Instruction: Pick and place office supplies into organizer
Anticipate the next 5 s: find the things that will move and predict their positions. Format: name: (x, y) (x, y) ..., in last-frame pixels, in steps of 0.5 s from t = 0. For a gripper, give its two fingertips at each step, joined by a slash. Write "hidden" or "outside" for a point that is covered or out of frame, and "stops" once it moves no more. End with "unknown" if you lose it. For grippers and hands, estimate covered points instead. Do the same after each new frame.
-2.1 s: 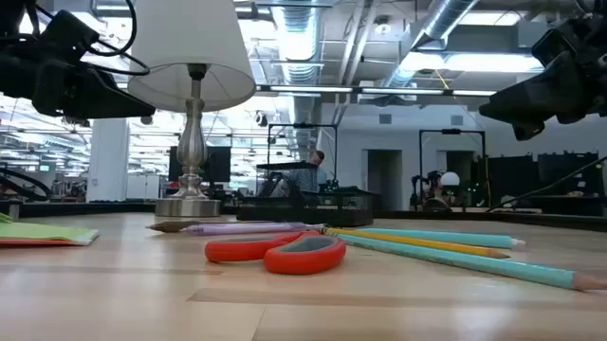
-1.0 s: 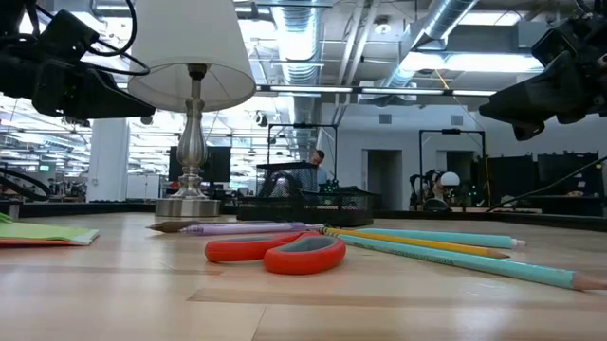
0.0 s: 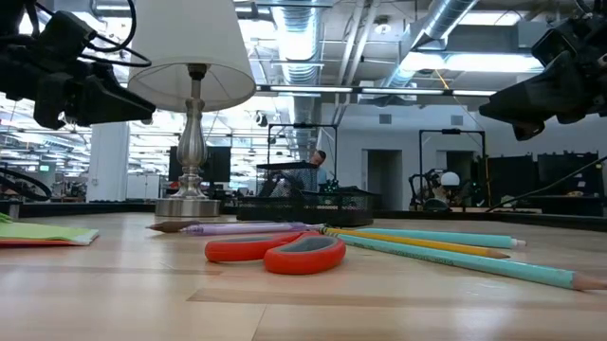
teal pen: (434, 238) (434, 238) (434, 238) (434, 238) (434, 238) (434, 238) (434, 238) (434, 238) (434, 238) (434, 238) (425, 217)
robot's left gripper: (155, 111)/(151, 118) (150, 113)/(141, 102) (142, 117)/(133, 97) (132, 73)/(108, 48) (153, 116)/(144, 101) (163, 95)/(155, 77) (162, 102)/(156, 85) (161, 107)/(155, 90) (158, 116)/(153, 100) stops
robot's right gripper: (488, 103)/(479, 112) (488, 103)/(479, 112) (488, 103)/(479, 112) (488, 101)/(479, 111) (483, 81)/(475, 95) (456, 48)/(451, 59) (410, 135)/(413, 143) (409, 168)/(411, 176) (425, 199)/(428, 202) (418, 252)/(423, 249) (409, 256)/(414, 253)

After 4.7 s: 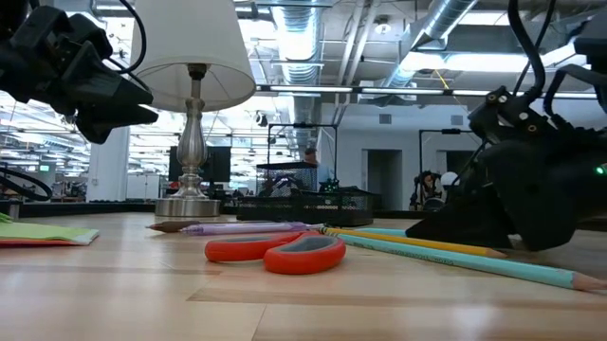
teal pen: (434, 238) (419, 203) (404, 169) (368, 131) (324, 104) (306, 138) (288, 172) (289, 181) stops
robot's left gripper: (158, 117)/(153, 101) (158, 117)/(153, 101) (158, 117)/(153, 101) (158, 118)/(153, 101) (155, 126)/(150, 111) (154, 130)/(149, 115) (152, 134)/(147, 120) (147, 146)/(142, 134) (141, 148)/(135, 132) (164, 129)/(153, 109) (192, 201)/(191, 206)
robot's right gripper: (410, 256)/(415, 253) (410, 253)/(412, 252) (392, 200)/(394, 200) (341, 106)/(342, 106) (326, 109)/(328, 110) (299, 138)/(300, 138) (288, 171)/(290, 170) (285, 176)/(286, 174) (281, 89)/(281, 91) outside outside

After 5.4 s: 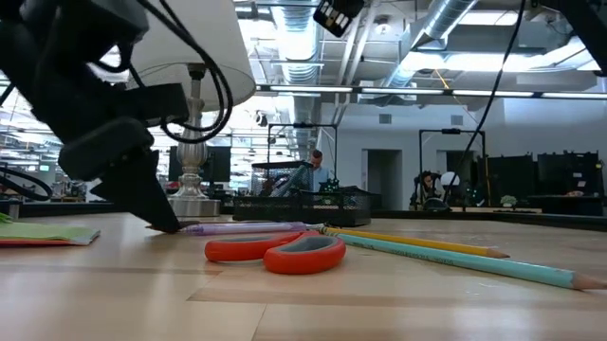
brown pen: (207, 225) (209, 225) (211, 220) (241, 133) (249, 125) (255, 147) (260, 165) (263, 177) stops
robot's left gripper: (172, 229)/(174, 234) (177, 233)/(180, 234) (187, 220)/(187, 220) (214, 124)/(214, 125) (226, 113)/(225, 114) (237, 121)/(235, 122) (252, 147)/(250, 148) (263, 152)/(254, 156) (267, 109)/(258, 118) (226, 54)/(225, 52) (178, 97)/(174, 92)
robot's right gripper: outside/(338, 6) (352, 7)/(346, 17) (348, 7)/(342, 18) (342, 22)/(339, 32) (359, 32)/(357, 40) (362, 31)/(359, 39) (364, 31)/(361, 38) (364, 31)/(361, 38) outside/(375, 7) outside (421, 110)/(422, 117)

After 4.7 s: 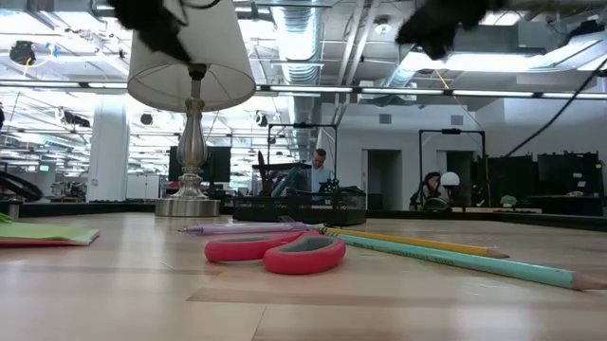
yellow pencil: (415, 242) (415, 242) (415, 242) (415, 242) (414, 242) (403, 239) (402, 238) (405, 238) (391, 236) (415, 236) (413, 236)
teal pencil: (469, 261) (469, 261) (469, 261) (469, 261) (469, 261) (468, 257) (467, 255) (467, 255) (454, 252) (469, 254) (469, 254)
robot's left gripper: (190, 65)/(185, 59) (181, 111)/(179, 106) (185, 108)/(183, 102) (184, 109)/(183, 104) (184, 109)/(182, 104) stops
robot's right gripper: (397, 39)/(395, 46) (430, 114)/(433, 120) (381, 133)/(388, 138) (355, 204)/(363, 207) (353, 227)/(362, 229) (351, 245)/(360, 242) (363, 248)/(371, 245) (359, 212)/(367, 208) (373, 237)/(382, 235) (375, 194)/(383, 193) (396, 227)/(404, 227)

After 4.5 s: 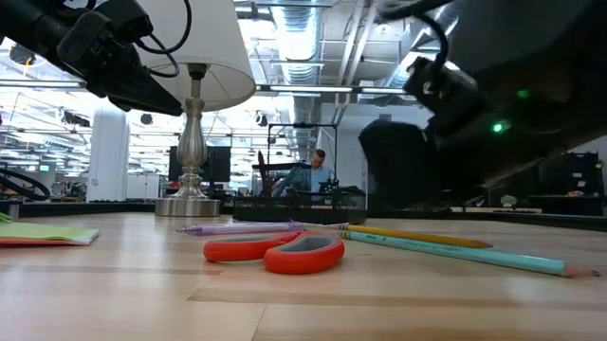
yellow pencil: (415, 236) (413, 236) (411, 236) (410, 236) (409, 236) (409, 236) (406, 236) (399, 235) (398, 231) (408, 227) (412, 220)
robot's left gripper: (183, 112)/(180, 108) (182, 113)/(180, 108) (176, 122)/(173, 119) (176, 122)/(174, 119) (176, 123)/(173, 120) (176, 123)/(173, 120) (179, 119)/(177, 115) (217, 125)/(211, 121) (304, 166)/(301, 166) (340, 194)/(336, 201) (344, 198)/(337, 205)
robot's right gripper: (374, 198)/(383, 197) (393, 220)/(401, 220) (393, 219)/(401, 219) (369, 197)/(377, 198) (372, 243)/(380, 243) (376, 248)/(383, 247) (374, 242)/(376, 242) (362, 234)/(363, 234) (358, 224)/(359, 224) (364, 212)/(365, 212) (365, 205)/(366, 205)

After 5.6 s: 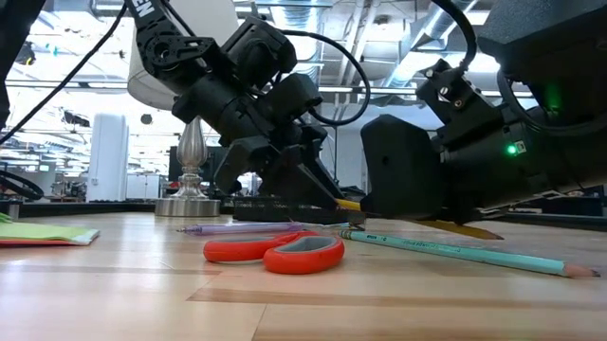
yellow pencil: (414, 220) (402, 210) (384, 201) (381, 208) (379, 214) (355, 193) (299, 131) (278, 123) (281, 152) (279, 173) (270, 174)
robot's left gripper: (339, 204)/(334, 209) (335, 208)/(329, 213) (334, 210)/(328, 215) (334, 211)/(328, 216) (324, 221)/(323, 222) (318, 173)/(318, 173) (273, 71)/(273, 72) (251, 92)/(250, 92) (258, 123)/(258, 123) (273, 147)/(266, 149) (272, 116)/(266, 119)
robot's right gripper: (364, 203)/(365, 203) (348, 187)/(349, 187) (339, 196)/(340, 196) (343, 202)/(345, 202) (342, 204)/(343, 203) (334, 78)/(338, 78) (378, 106)/(379, 106) (381, 151)/(381, 151) (379, 154)/(379, 154) (385, 157)/(385, 157) (387, 158)/(387, 158)

